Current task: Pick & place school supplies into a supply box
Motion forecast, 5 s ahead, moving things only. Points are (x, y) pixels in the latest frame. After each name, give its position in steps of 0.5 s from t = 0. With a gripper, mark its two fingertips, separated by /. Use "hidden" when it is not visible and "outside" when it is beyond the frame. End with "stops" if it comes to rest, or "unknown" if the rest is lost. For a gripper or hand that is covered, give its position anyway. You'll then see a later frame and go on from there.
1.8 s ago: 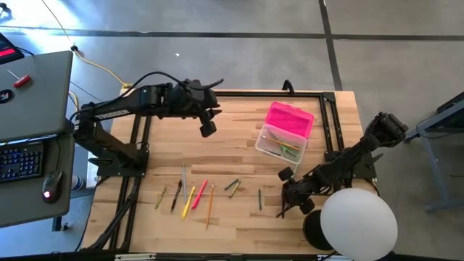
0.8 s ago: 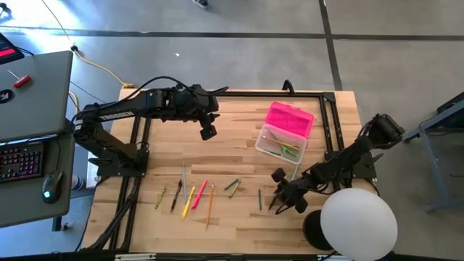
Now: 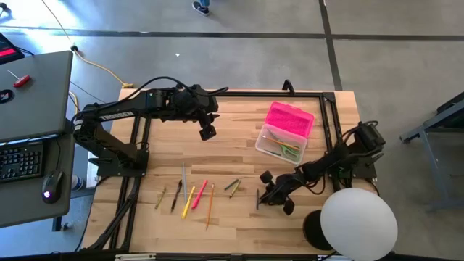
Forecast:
black marker pen: (268, 194) (268, 191) (280, 149) (278, 145) (276, 144) (271, 149) stops
robot's right gripper: (265, 200)/(263, 198) (260, 198)/(260, 198) (270, 144)/(270, 143) (270, 138)/(270, 138) (269, 137)/(270, 135) (265, 137)/(267, 133) (263, 165)/(262, 161) (282, 182)/(280, 178) (291, 186)/(288, 183) (290, 190)/(287, 187) (279, 197)/(277, 194)

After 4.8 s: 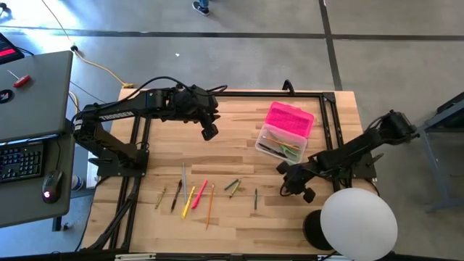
light teal pencil: (294, 176) (294, 176) (294, 176) hidden hidden hidden hidden hidden hidden hidden (279, 144)
robot's left gripper: (217, 111)/(219, 116) (217, 111)/(219, 116) (217, 111)/(220, 116) (217, 111)/(220, 116) (217, 111)/(220, 116) (217, 111)/(220, 117) (217, 111)/(220, 117) (217, 111)/(220, 117) (217, 112)/(220, 117) (219, 115)/(221, 120) (202, 133)/(204, 138)
robot's right gripper: (284, 194)/(281, 191) (280, 197)/(277, 194) (287, 190)/(285, 186) (286, 189)/(285, 188) (274, 186)/(274, 186) (260, 168)/(260, 168) (259, 146)/(259, 146) (263, 133)/(263, 133) (259, 135)/(261, 131) (244, 158)/(244, 153) (253, 197)/(250, 192)

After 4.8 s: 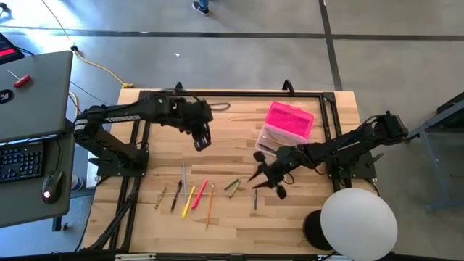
dark gray crayon: (256, 199) (255, 199) (253, 199) (252, 199) (251, 200) (250, 190) (250, 180) (253, 168) (268, 148) (275, 141) (274, 143)
robot's right gripper: (252, 188)/(249, 182) (250, 206)/(246, 202) (256, 204)/(251, 201) (257, 204)/(252, 202) (253, 207)/(252, 207) (250, 207)/(248, 206) (244, 208)/(244, 208) (249, 158)/(249, 158) (267, 138)/(267, 138) (270, 140)/(270, 139) (254, 144)/(255, 140)

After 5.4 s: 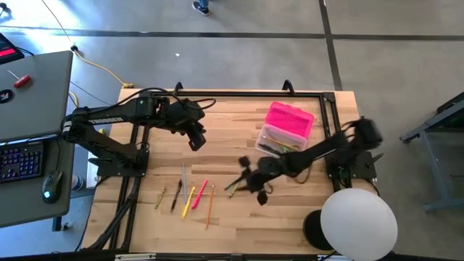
yellow-green crayon: (235, 189) (235, 189) (235, 189) (233, 190) hidden (270, 138) stops
dark green crayon: (231, 185) (231, 185) (231, 185) (231, 185) (231, 185) (231, 185) (231, 185) (231, 185) (231, 185) (231, 184) (240, 175)
robot's right gripper: (235, 189)/(233, 185) (234, 194)/(231, 191) (238, 195)/(236, 193) (232, 197)/(232, 197) (239, 163)/(239, 163) (262, 137)/(262, 136) (264, 138)/(265, 137) (242, 174)/(241, 170) (222, 191)/(220, 187) (230, 187)/(228, 183) (226, 185)/(226, 185)

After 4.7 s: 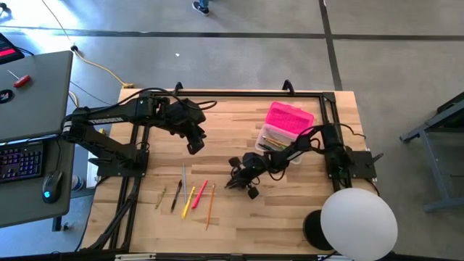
dark green crayon: (231, 184) (246, 169) (261, 153) (272, 141) stops
black ballpoint pen: (176, 196) (176, 196) (176, 196) (176, 196) (176, 196) (176, 196) (176, 196) (176, 196) (176, 196) (161, 194) (150, 192)
olive crayon: (160, 198) (160, 198) (160, 198) (160, 198) (160, 198) (160, 198) (160, 198) (160, 198) (160, 198) (149, 195) (142, 193)
robot's left gripper: (204, 131)/(206, 136) (202, 132)/(205, 136) (200, 131)/(203, 135) (200, 130)/(203, 135) (179, 138)/(182, 142) (174, 159)/(178, 163) (181, 165)/(185, 167) (180, 163)/(184, 165) (183, 163)/(187, 164) (183, 163)/(185, 164) (186, 158)/(188, 158)
robot's right gripper: (230, 187)/(229, 185) (224, 169)/(224, 169) (260, 140)/(261, 140) (268, 139)/(268, 138) (263, 140)/(265, 137) (260, 145)/(261, 142) stops

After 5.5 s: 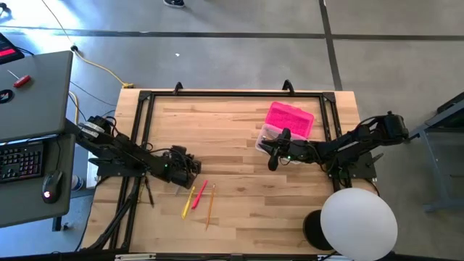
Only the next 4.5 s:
robot's right gripper: (260, 146)/(261, 143) (260, 147)/(262, 144) (261, 146)/(263, 143) (261, 146)/(263, 143) (261, 147)/(263, 144) (261, 153)/(262, 150) (262, 160)/(263, 157) stops

